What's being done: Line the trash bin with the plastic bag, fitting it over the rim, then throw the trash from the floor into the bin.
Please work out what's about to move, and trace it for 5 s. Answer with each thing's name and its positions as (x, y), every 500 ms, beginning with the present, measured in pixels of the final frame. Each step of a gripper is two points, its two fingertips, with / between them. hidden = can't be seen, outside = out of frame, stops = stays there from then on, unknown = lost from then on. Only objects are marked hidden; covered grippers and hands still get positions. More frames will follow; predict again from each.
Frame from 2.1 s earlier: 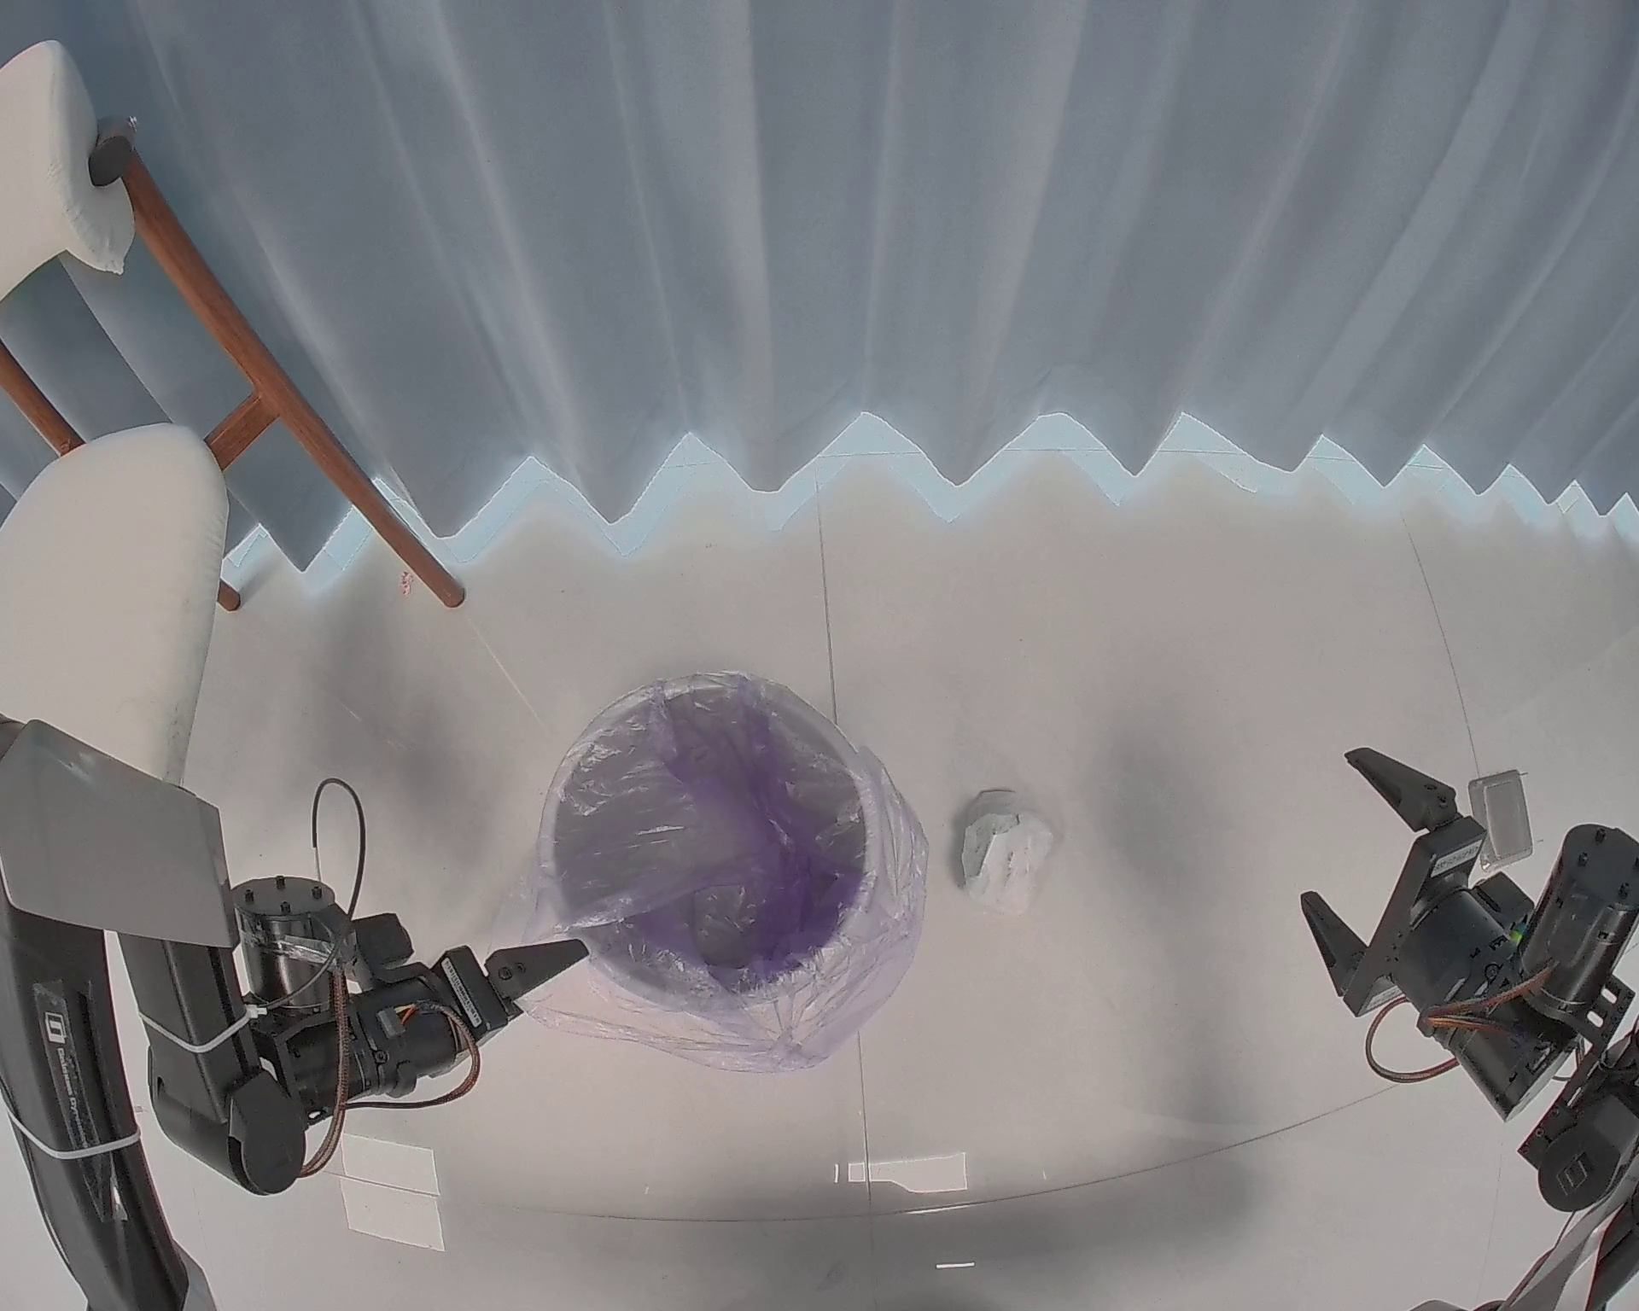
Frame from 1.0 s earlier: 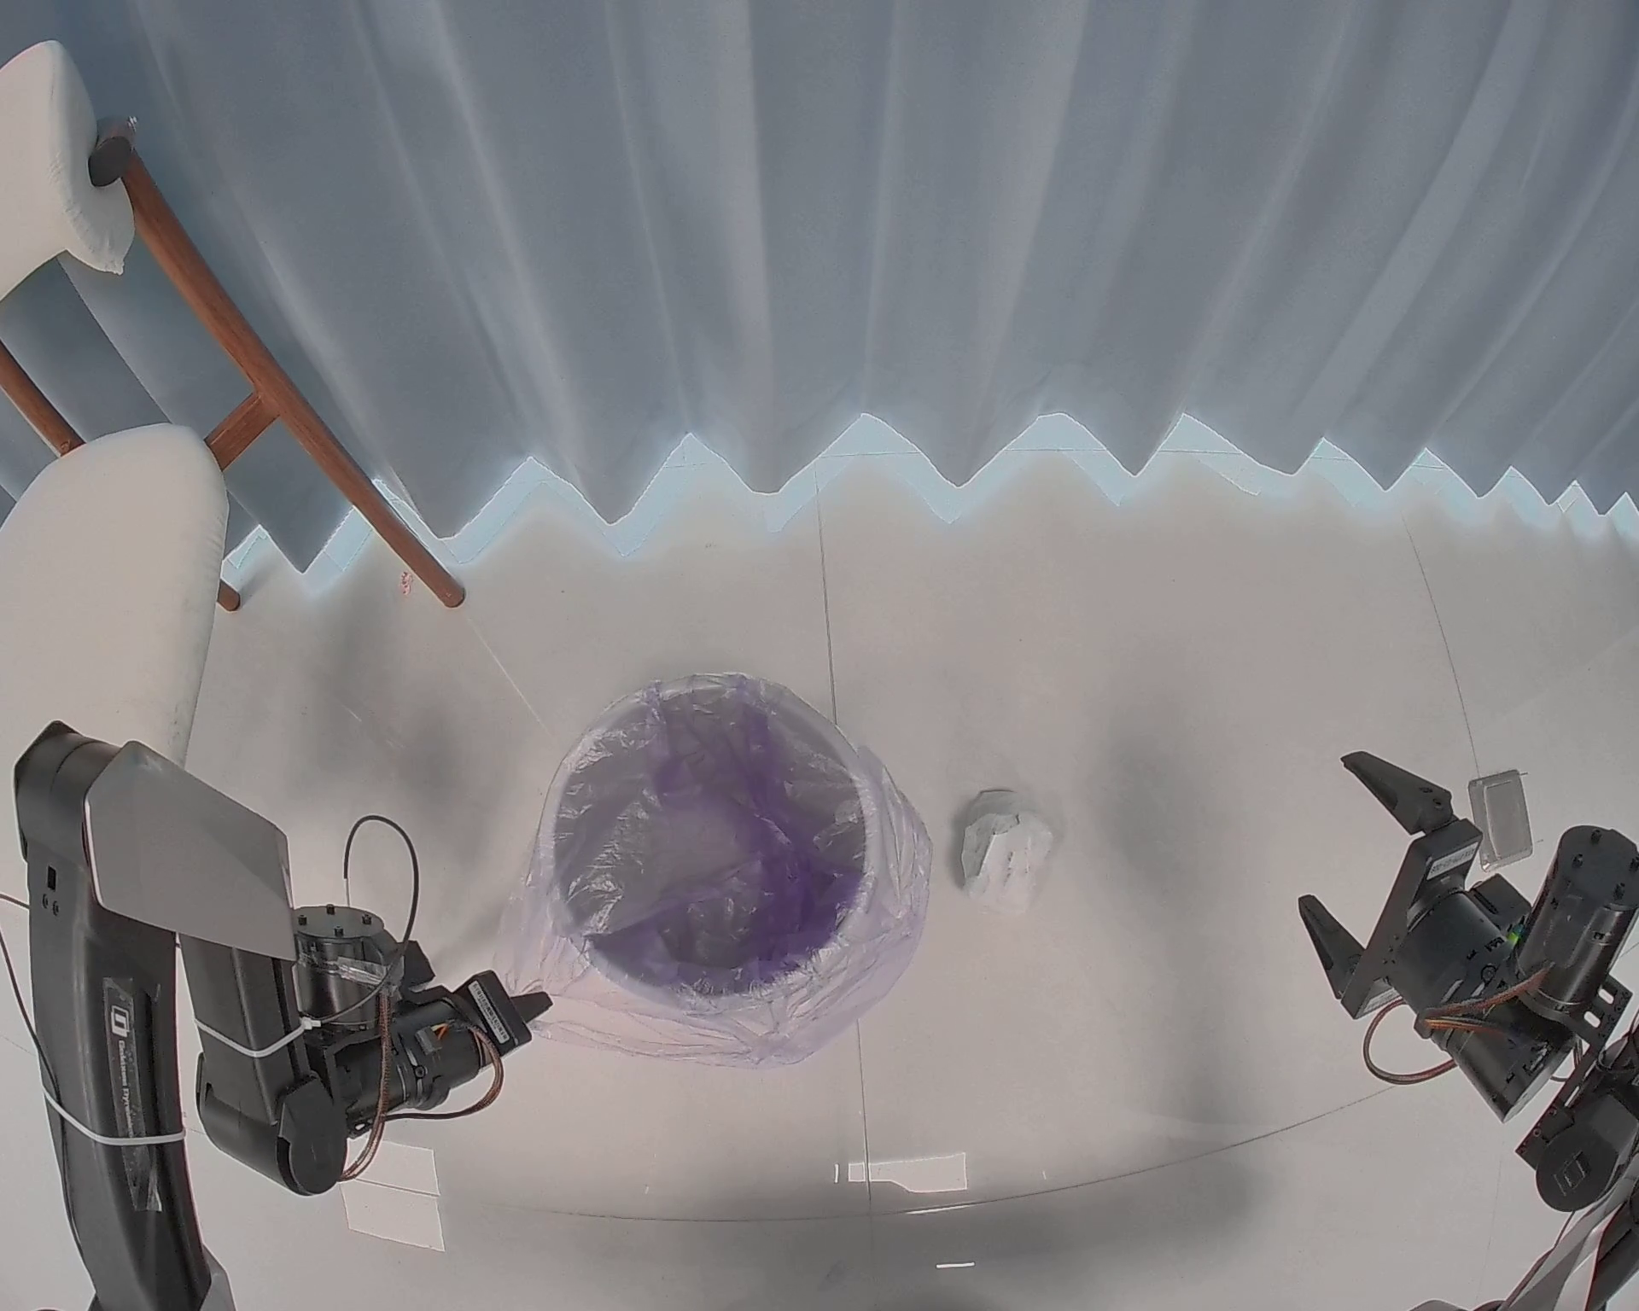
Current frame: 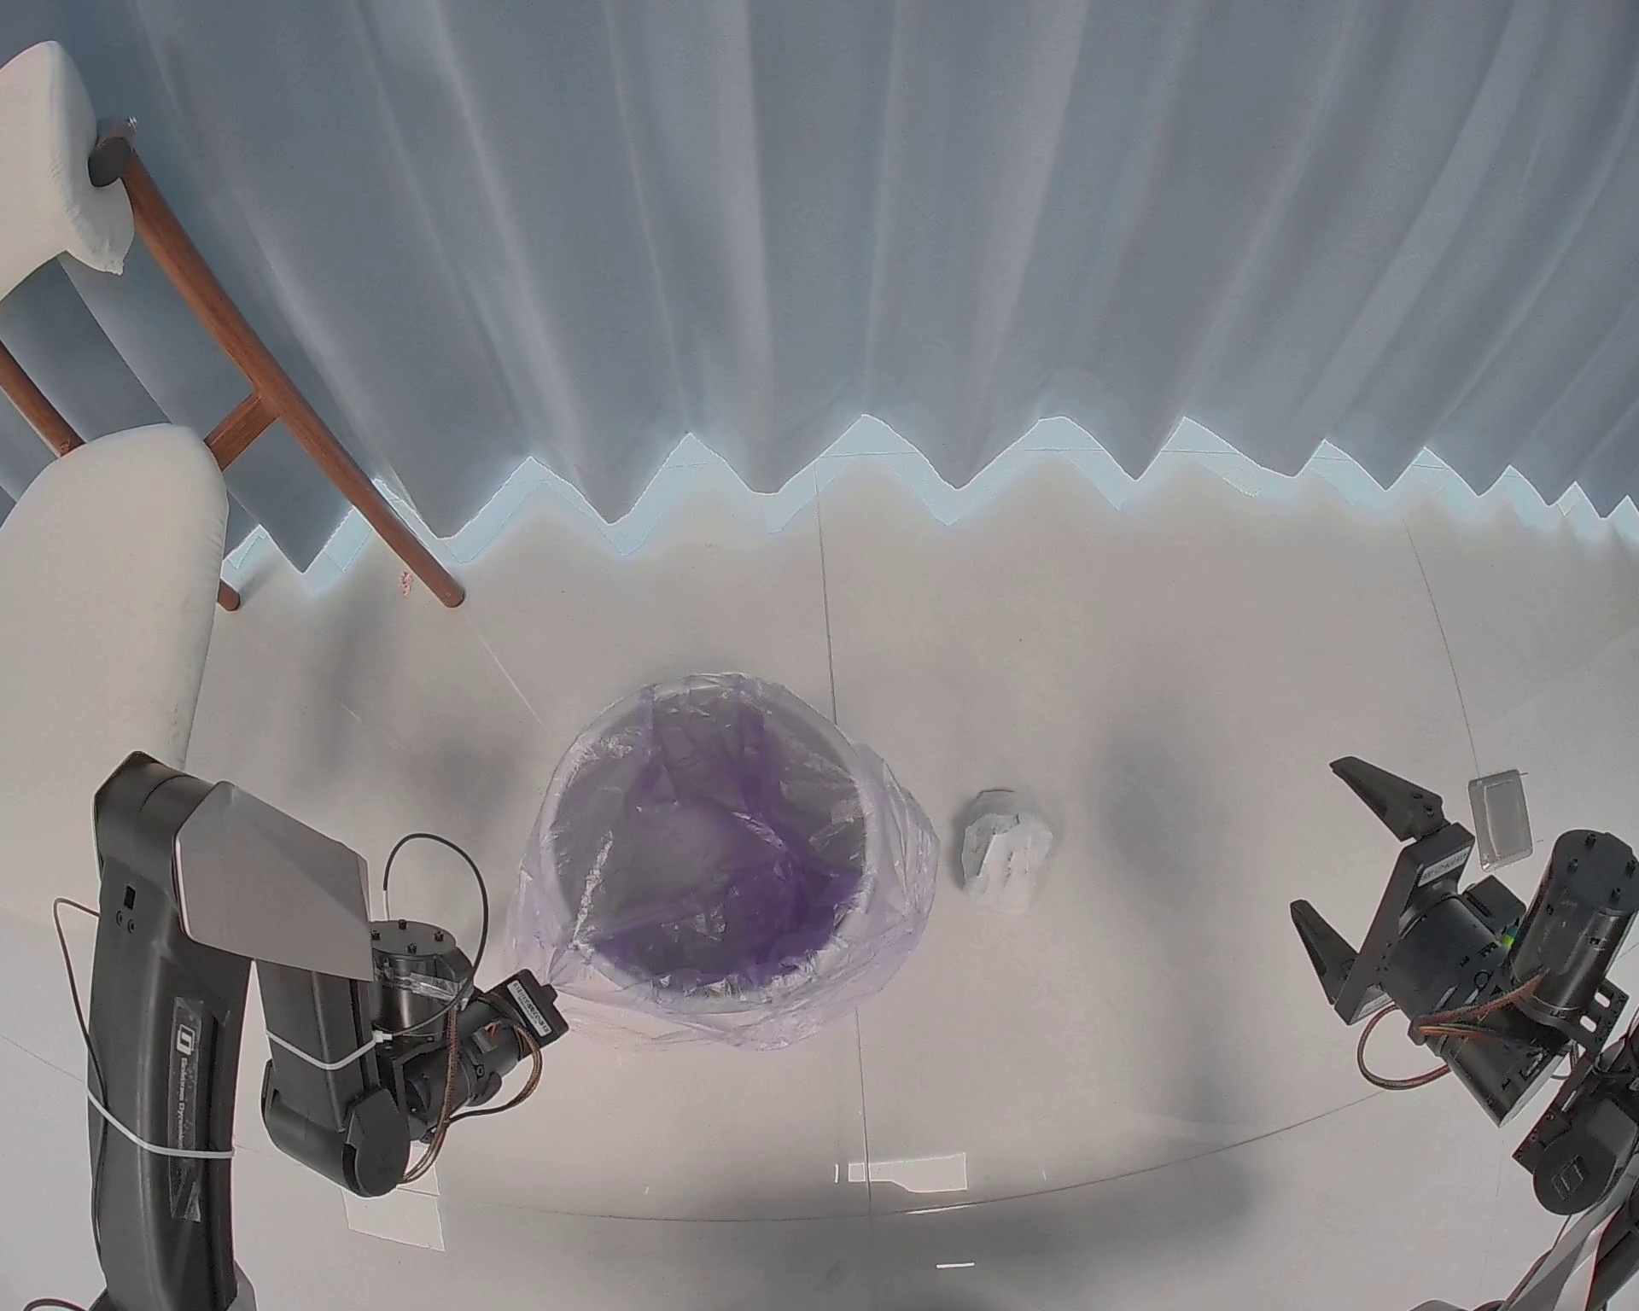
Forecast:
purple plastic bag: (727, 863) (728, 863) (729, 863) (730, 863) (729, 865) (728, 867) (728, 854) (729, 830) (730, 807) (729, 791) (728, 775)
round trash bin: (714, 848) (714, 848) (714, 848) (714, 848) (714, 848) (714, 848) (714, 832) (714, 807) (714, 781) (714, 763) (714, 745)
robot's left gripper: (548, 998)/(552, 995) (548, 996)/(553, 994) (551, 1003)/(556, 1001) (545, 1012)/(561, 1005) (508, 1042)/(599, 1009) (500, 1049)/(592, 1016) (483, 1020)/(586, 997) (482, 901)/(576, 889) (467, 858)/(562, 862) (496, 917)/(598, 927) (554, 1006)/(659, 1015)
robot's right gripper: (1338, 774)/(1298, 912) (1330, 778)/(1291, 916) (1329, 778)/(1290, 916) (1325, 780)/(1286, 919) (1318, 788)/(1281, 926) (1319, 789)/(1283, 926) (1320, 788)/(1283, 925) (1317, 792)/(1281, 928) (1312, 797)/(1279, 933) (1311, 798)/(1278, 934) (1301, 811)/(1271, 946)

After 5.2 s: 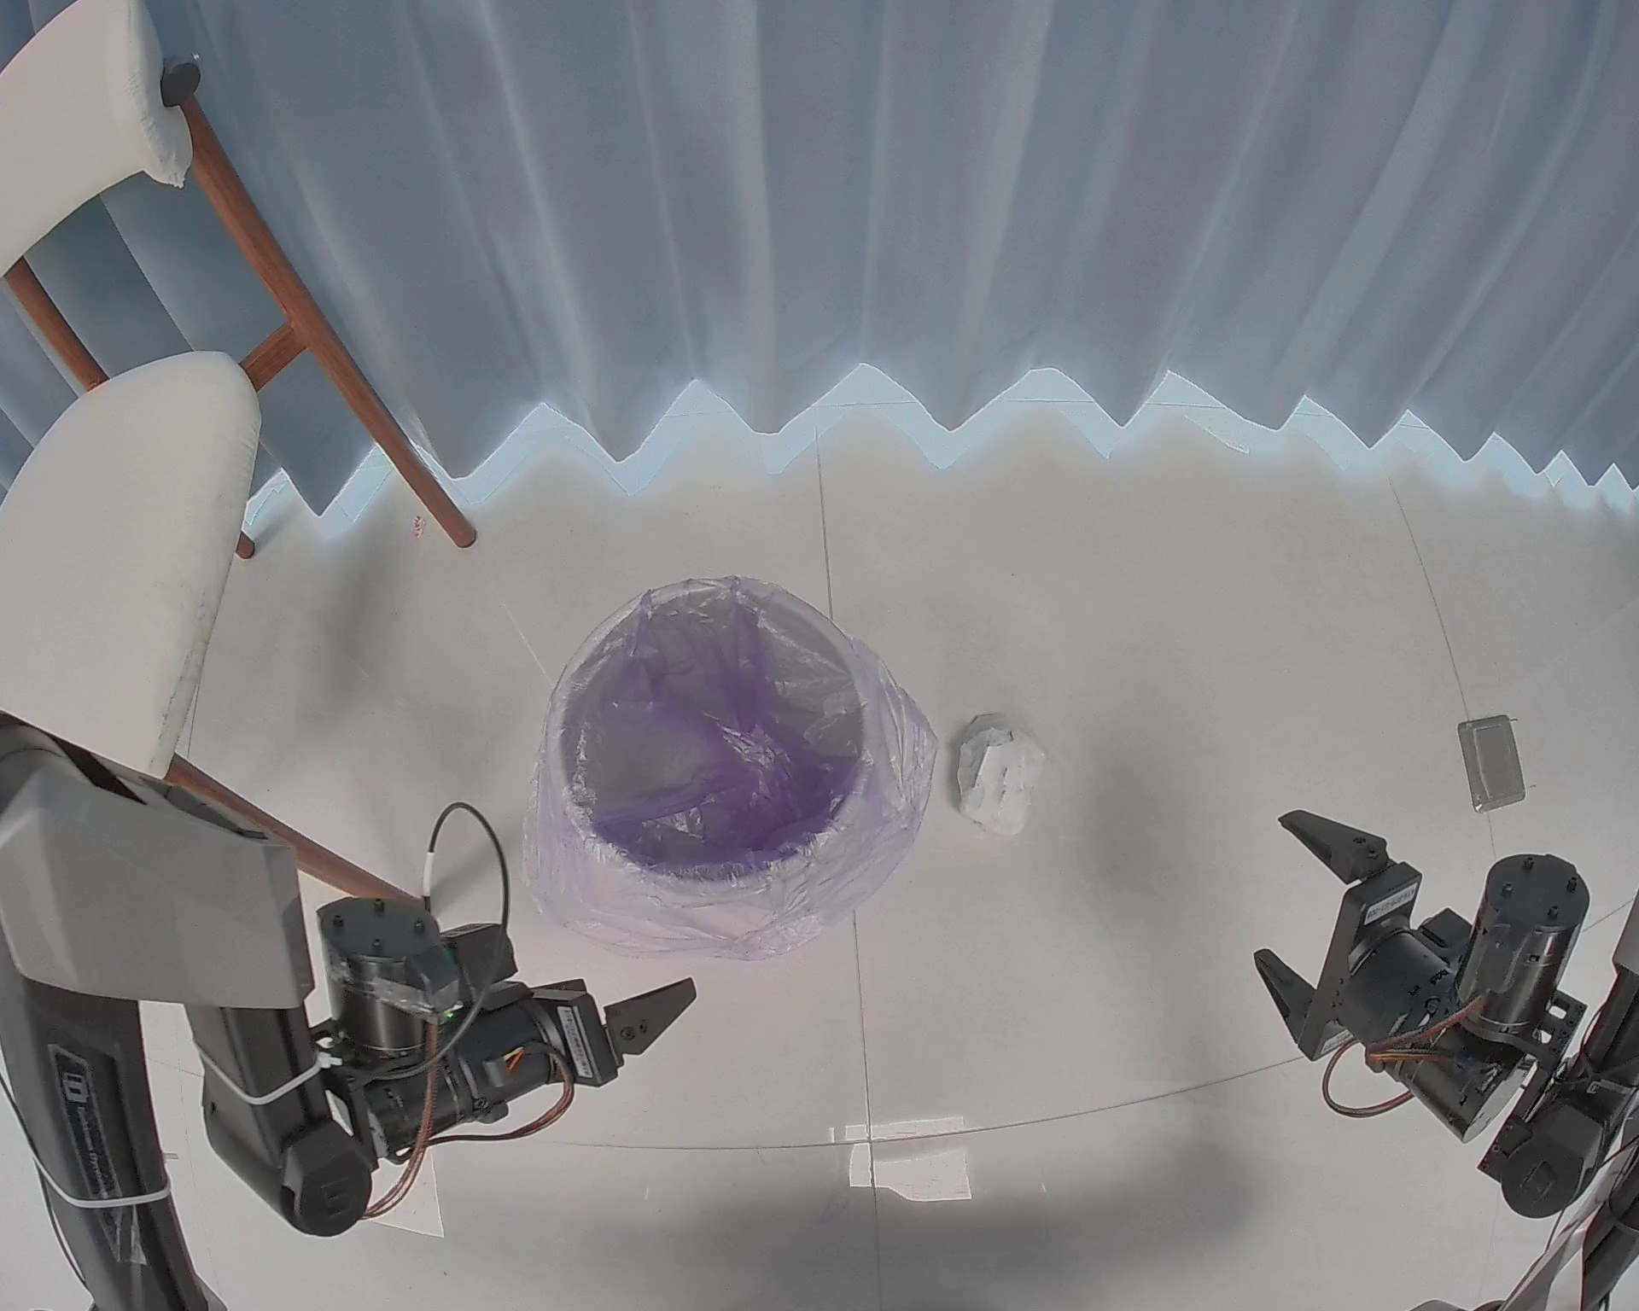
robot's left gripper: (583, 989)/(687, 993) (650, 978)/(736, 948) (667, 957)/(746, 917) (706, 920)/(724, 911) (721, 926)/(725, 925) (730, 956)/(734, 955) (721, 948)/(743, 944) (694, 959)/(791, 945) (679, 979)/(785, 970) (621, 742)/(747, 729) (376, 506)/(506, 512)
robot's right gripper: (1288, 830)/(1263, 962) (1309, 804)/(1271, 942) (1309, 803)/(1271, 941) (1306, 807)/(1270, 944) (1299, 816)/(1265, 952) (1294, 822)/(1262, 958) (1293, 823)/(1262, 958) (1292, 826)/(1261, 961) (1288, 830)/(1259, 964) (1287, 830)/(1258, 965) (1315, 781)/(1282, 916)

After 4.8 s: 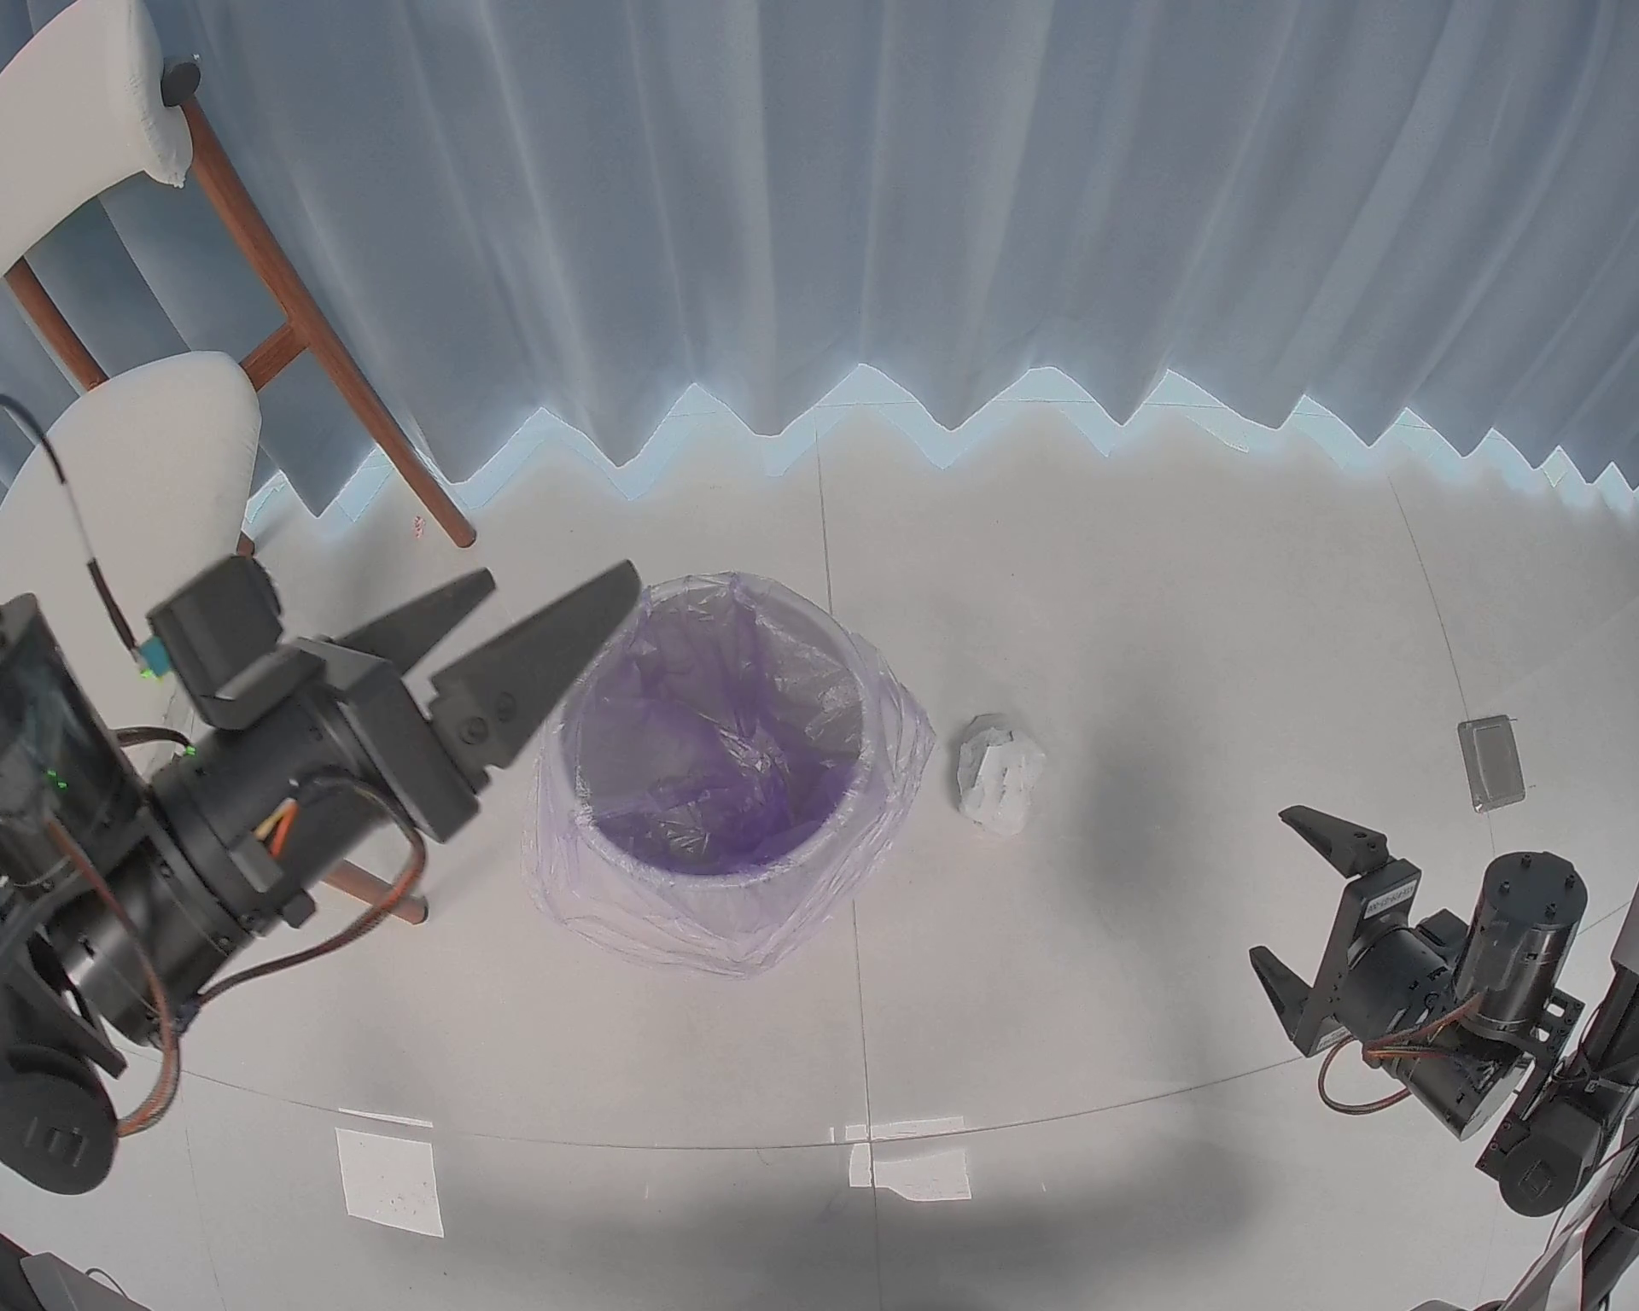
purple plastic bag: (727, 773) (727, 773) (723, 818) (743, 879) (807, 901) (837, 910) (837, 912) (813, 918) (837, 919) (846, 986) (853, 1048)
round trash bin: (714, 737) (714, 737) (712, 787) (737, 850) (809, 875) (843, 887) (843, 888) (820, 901) (833, 910) (839, 981) (846, 1044)
robot's left gripper: (484, 578)/(622, 580) (291, 482)/(409, 473) (174, 527)/(257, 524) (122, 485)/(178, 478) (127, 466)/(176, 460) (135, 472)/(188, 469) (139, 484)/(196, 483) (142, 489)/(200, 490) (145, 496)/(204, 501) (150, 508)/(209, 518) (153, 515)/(217, 533)
robot's right gripper: (1289, 825)/(1258, 959) (1256, 781)/(1247, 908) (1186, 787)/(1187, 895) (1020, 916)/(1094, 969) (928, 961)/(1033, 986) (896, 887)/(1006, 921) (884, 882)/(990, 915) (942, 900)/(956, 904) (967, 849)/(984, 847) (933, 919)/(948, 909) (922, 921)/(936, 912)

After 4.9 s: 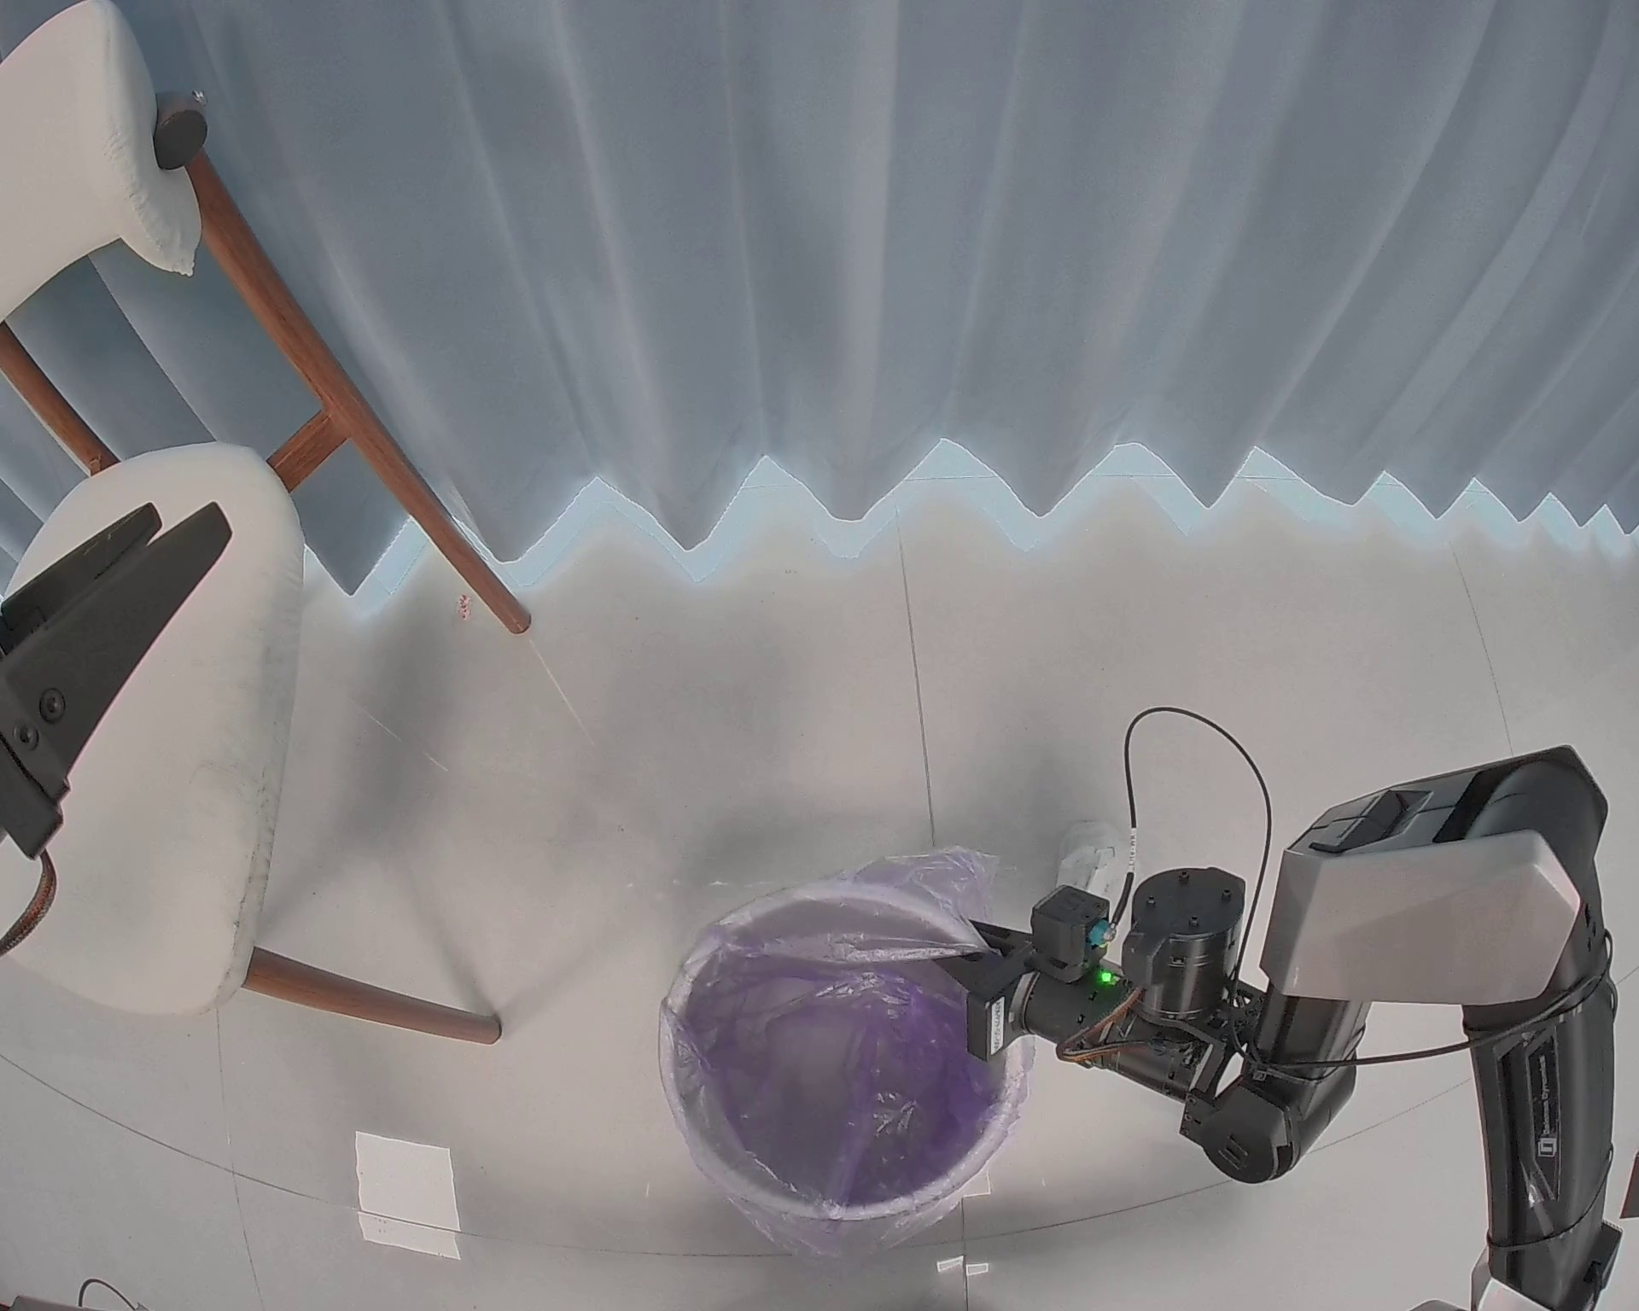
purple plastic bag: (848, 1052) (876, 1030) (905, 1008) (931, 993) (937, 978) (937, 976) (897, 930) (804, 851) (753, 822) stops
round trash bin: (840, 1050) (870, 1021) (901, 995) (932, 977) (940, 960) (940, 958) (899, 911) (804, 827) (753, 796) stops
robot's left gripper: (152, 514)/(214, 526) (156, 521)/(223, 545) (173, 562)/(247, 599) (188, 585)/(269, 627) (197, 602)/(282, 648) (330, 734)/(434, 769) (508, 859)/(598, 839) (495, 893)/(587, 865) (489, 935)/(583, 921) (511, 958)/(603, 964) (533, 972)/(620, 973)
robot's right gripper: (931, 940)/(945, 930) (892, 921)/(960, 886) (928, 925)/(1031, 898) (989, 876)/(1077, 890) (1026, 829)/(1098, 866) (1248, 813)/(1250, 919) (1413, 708)/(1353, 851) (1395, 721)/(1342, 861) (1388, 731)/(1338, 870) (1382, 738)/(1333, 877) (1368, 752)/(1323, 889)

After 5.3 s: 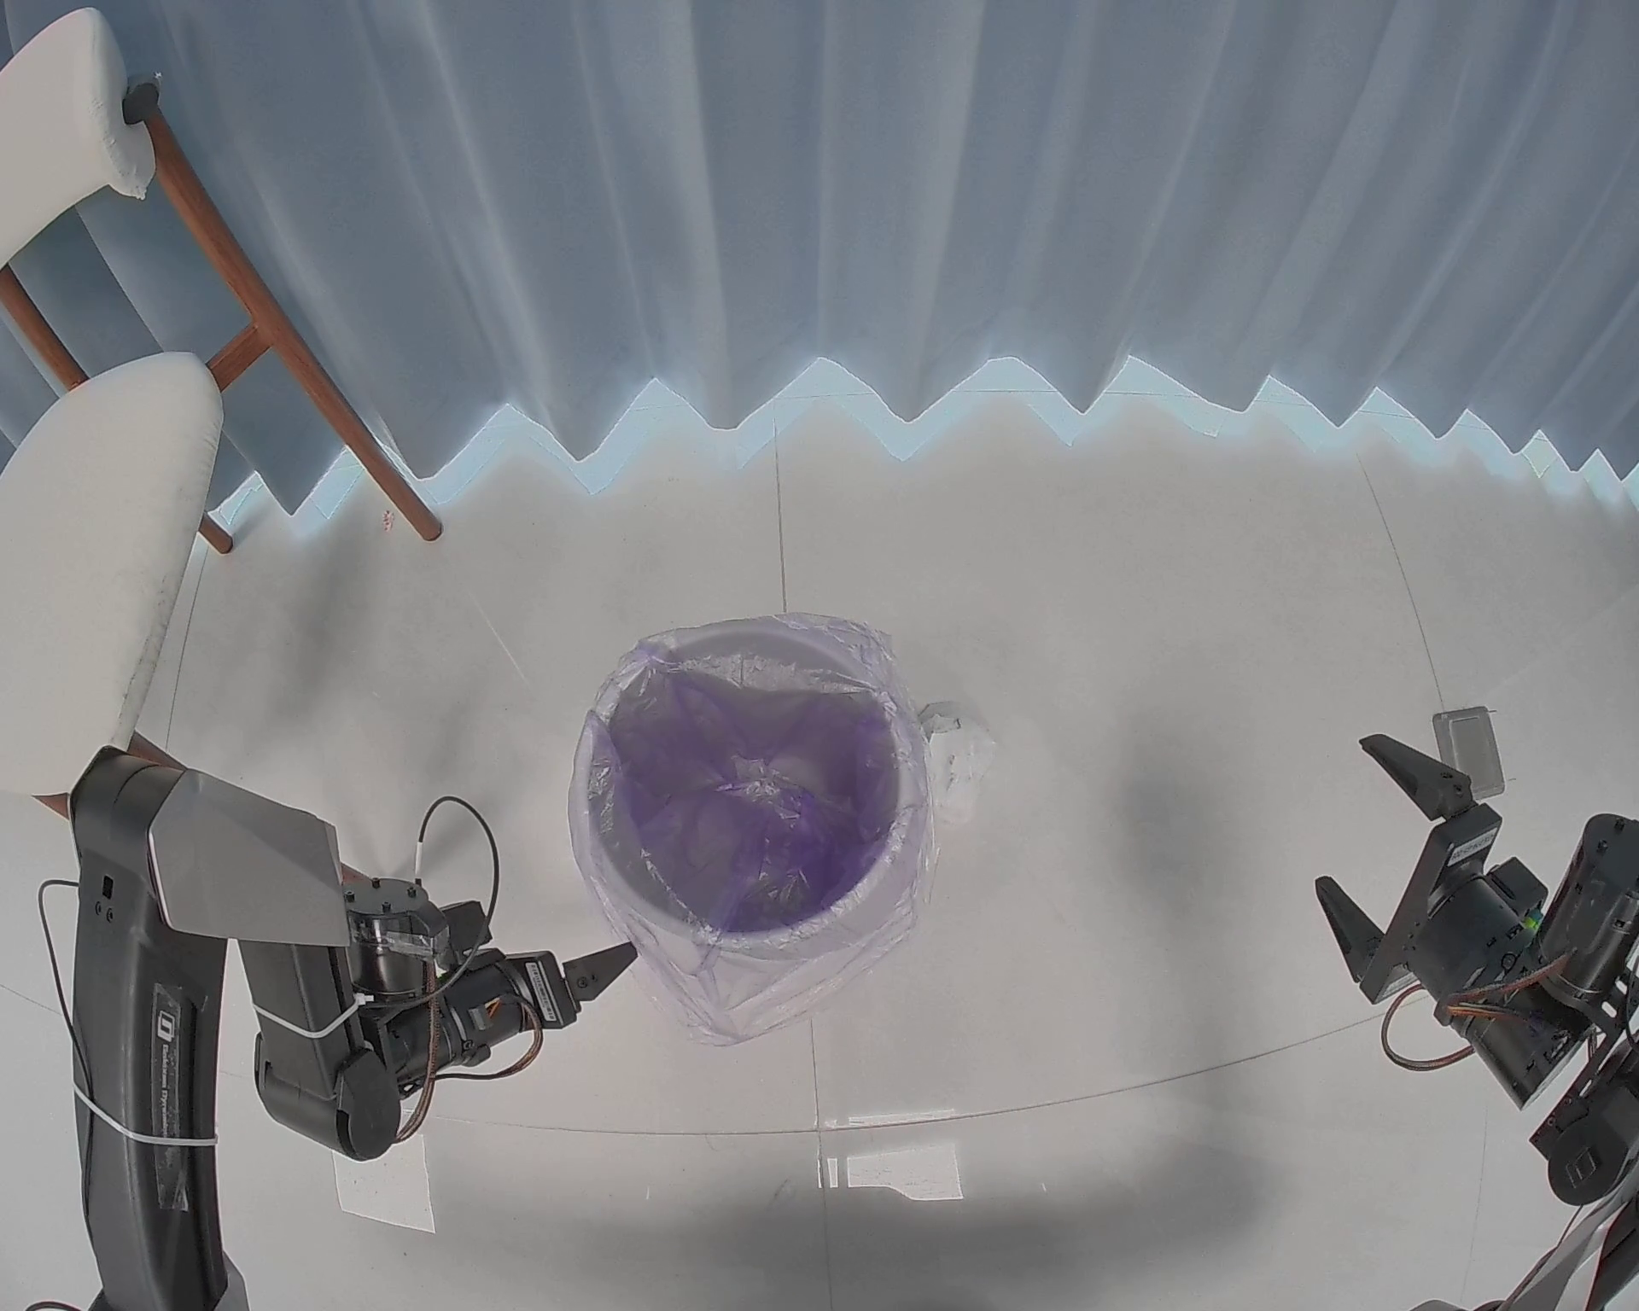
purple plastic bag: (753, 819) (751, 817) (750, 813) (748, 807) (750, 810) (750, 812) (750, 812) (750, 812) (750, 819) (750, 873) (777, 964)
round trash bin: (753, 791) (751, 791) (750, 791) (748, 791) (748, 791) (748, 791) (748, 791) (748, 791) (748, 799) (748, 859) (773, 959)
robot's left gripper: (547, 961)/(631, 953) (570, 938)/(649, 926) (614, 929)/(619, 929) (609, 914)/(613, 912) (579, 926)/(641, 900) (514, 894)/(609, 875) (421, 773)/(533, 762) (331, 571)/(461, 573) (277, 585)/(413, 652) (242, 673)/(370, 755) (237, 667)/(363, 758)
robot's right gripper: (1367, 752)/(1323, 889) (1365, 752)/(1321, 890) (1364, 753)/(1320, 890) (1364, 753)/(1319, 890) (1364, 753)/(1320, 891) (1363, 755)/(1319, 892) (1356, 763)/(1315, 899) (1341, 780)/(1305, 914) (1267, 827)/(1285, 932) (1108, 920)/(1187, 961) (1050, 984)/(1143, 998)

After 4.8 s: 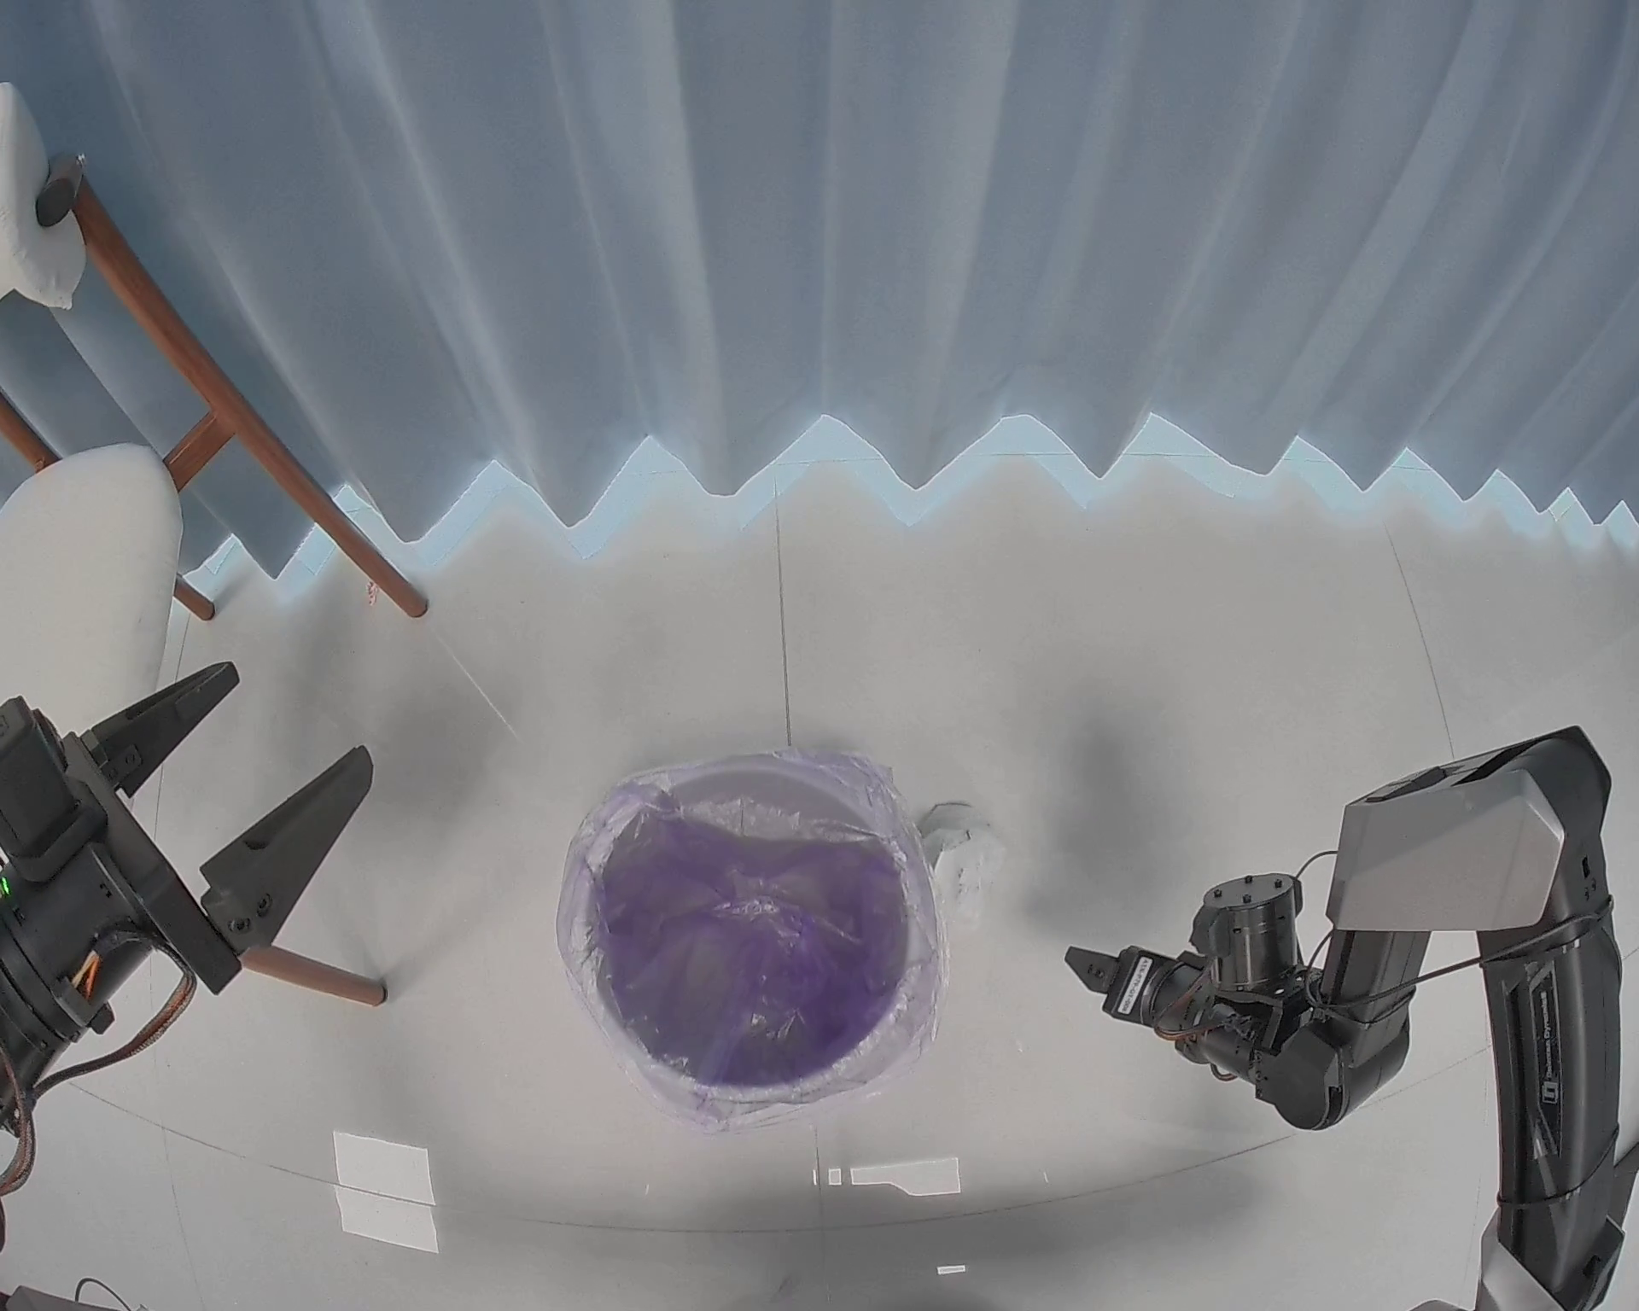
purple plastic bag: (750, 937) (801, 994) (763, 1007) (665, 1010) (633, 1014) (602, 1019) (602, 1019) (602, 1019) (604, 993) (604, 972) (604, 970)
round trash bin: (748, 929) (796, 992) (762, 1009) (657, 1012) (623, 1017) (589, 1022) (589, 1022) (589, 1022) (589, 994) (589, 972) (589, 970)
robot's left gripper: (234, 674)/(360, 763) (254, 648)/(374, 724) (272, 672)/(385, 729) (206, 625)/(315, 648) (184, 602)/(294, 610) (193, 619)/(304, 633) (225, 666)/(337, 692) (252, 654)/(359, 651) (254, 643)/(361, 636) (265, 653)/(373, 651) (266, 654)/(374, 653)
robot's right gripper: (1074, 960)/(1162, 984) (1057, 977)/(1151, 987) (1047, 969)/(1142, 980) (1007, 973)/(1105, 980) (971, 977)/(1073, 976) (899, 910)/(1002, 920) (817, 903)/(919, 922) (802, 916)/(901, 948) (800, 911)/(901, 947) (780, 858)/(875, 906) (815, 932)/(908, 976)

